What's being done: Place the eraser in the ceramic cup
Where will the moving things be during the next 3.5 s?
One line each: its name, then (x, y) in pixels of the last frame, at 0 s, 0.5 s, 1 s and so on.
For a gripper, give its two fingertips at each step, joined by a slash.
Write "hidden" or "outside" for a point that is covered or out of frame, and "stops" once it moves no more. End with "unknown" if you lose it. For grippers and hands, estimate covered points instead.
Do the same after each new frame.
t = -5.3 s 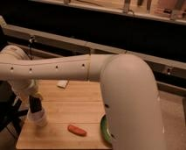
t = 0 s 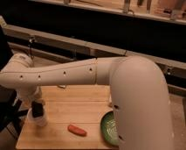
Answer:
black eraser: (38, 109) (38, 109) (38, 109) (38, 109) (35, 111) (34, 113) stops
robot's right gripper: (39, 106)/(37, 106) (39, 106)/(37, 106) (39, 106)/(37, 106) (39, 106)/(37, 107) (35, 109)/(33, 109) (35, 110)/(32, 111) (43, 108)/(25, 114) (46, 106)/(21, 114)

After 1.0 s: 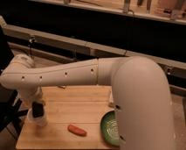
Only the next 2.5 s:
black eraser: (38, 109) (38, 109) (35, 111) (34, 113) stops
robot's right gripper: (39, 106)/(37, 106) (39, 106)/(37, 107) (35, 109)/(33, 109) (35, 110)/(32, 111) (43, 108)/(25, 114) (46, 106)/(21, 114)

